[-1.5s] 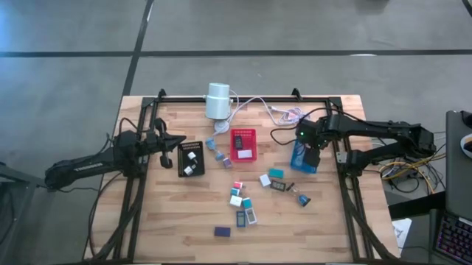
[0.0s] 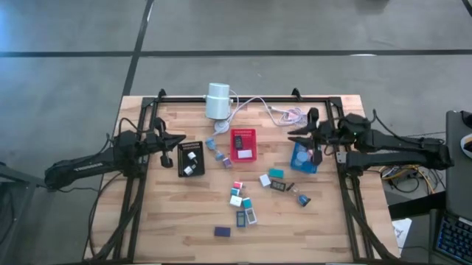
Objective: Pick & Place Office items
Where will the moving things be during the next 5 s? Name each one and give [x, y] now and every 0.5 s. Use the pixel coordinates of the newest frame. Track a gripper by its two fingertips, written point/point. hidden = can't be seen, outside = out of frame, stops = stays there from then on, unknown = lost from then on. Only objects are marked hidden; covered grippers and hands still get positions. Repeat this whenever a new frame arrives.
robot's left gripper: [186, 137]/[186, 137] [186, 137]/[186, 137] [186, 137]/[186, 137] [185, 142]/[185, 142] [201, 153]/[201, 153] [220, 185]/[220, 186] [220, 200]/[220, 211] [234, 212]/[232, 226] [248, 209]/[248, 222] [252, 204]/[251, 217] [247, 208]/[245, 221]
robot's right gripper: [289, 137]/[288, 134] [297, 140]/[297, 140] stops

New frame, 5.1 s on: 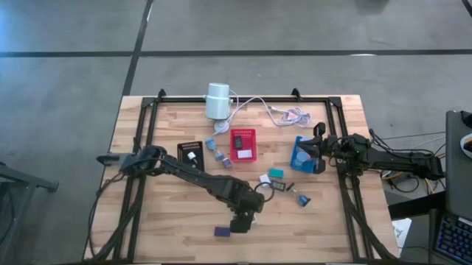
blue digital thermometer: hidden hidden hidden hidden hidden hidden [234, 197] [222, 184] [204, 164] [197, 153] [204, 141]
robot's left gripper: [246, 207]/[245, 220] [247, 207]/[245, 227] [243, 208]/[242, 230] [243, 209]/[241, 229] [243, 210]/[242, 230] [242, 216]/[242, 228] [243, 206]/[240, 221] [211, 165]/[211, 179] [195, 153]/[197, 165] [196, 150]/[198, 162] [201, 139]/[205, 151]

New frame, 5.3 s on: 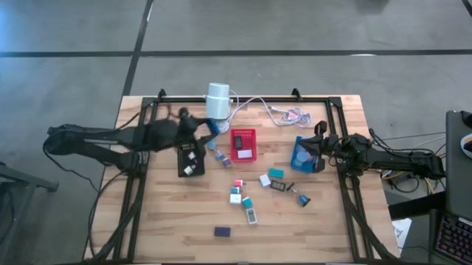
blue digital thermometer: [213, 127] [243, 133] [245, 139] [246, 142] stops
robot's left gripper: [213, 122]/[219, 133] [244, 129]/[245, 141] [244, 137]/[245, 148] [243, 138]/[244, 149] [244, 136]/[245, 151] [233, 137]/[231, 148] [218, 143]/[218, 143] [209, 152]/[209, 152] [214, 157]/[214, 158] [226, 159]/[226, 169] [228, 154]/[229, 169]

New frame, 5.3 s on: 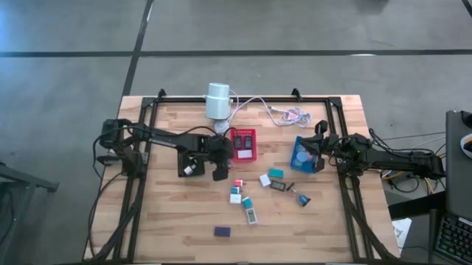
purple USB charger: [227, 163] [227, 163] [227, 163] [227, 163] [227, 163] [227, 163] [227, 163] [224, 162] [209, 155] [196, 157] [182, 160]
robot's left gripper: [227, 154]/[229, 168] [226, 153]/[228, 167] [227, 154]/[229, 167] [228, 155]/[230, 168] [227, 155]/[229, 169] [227, 153]/[229, 167] [228, 156]/[229, 165] [224, 156]/[225, 165] [210, 148]/[210, 160] [188, 150]/[186, 162] [183, 154]/[181, 165]

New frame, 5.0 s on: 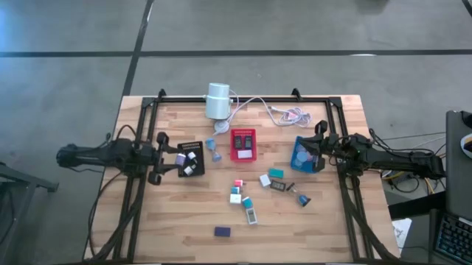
purple USB charger: [181, 160] [178, 157] [186, 148] [190, 156] [193, 162] stops
robot's left gripper: [183, 154]/[181, 165] [180, 151]/[178, 162] [185, 140]/[188, 149] [195, 156]/[197, 165] [192, 158]/[194, 167] [193, 151]/[196, 167] [199, 137]/[200, 152] [197, 143]/[197, 144] [192, 148]/[192, 148] stops

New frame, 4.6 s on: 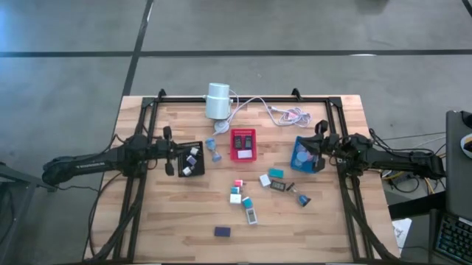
black hourglass with blue sand: [299, 195] [299, 195] [299, 195] [299, 195] [299, 195] [299, 195] [299, 195] [298, 195] [298, 195] [287, 197] [274, 193]
robot's left gripper: [191, 149]/[191, 149] [191, 148]/[191, 148] [190, 146]/[190, 146] [190, 145]/[190, 145] [190, 145]/[190, 145] [190, 145]/[190, 145] [190, 145]/[190, 145] [190, 145]/[190, 145] [190, 145]/[190, 145] [189, 151]/[189, 151] [198, 153]/[198, 158]
robot's right gripper: [298, 140]/[298, 140] [295, 139]/[295, 139] [314, 167]/[314, 166] [310, 204]/[314, 199] [306, 205]/[316, 194] [302, 210]/[313, 199] [301, 210]/[311, 198] [298, 209]/[308, 198] [302, 207]/[307, 200] [295, 214]/[298, 204] [277, 193]/[278, 182]

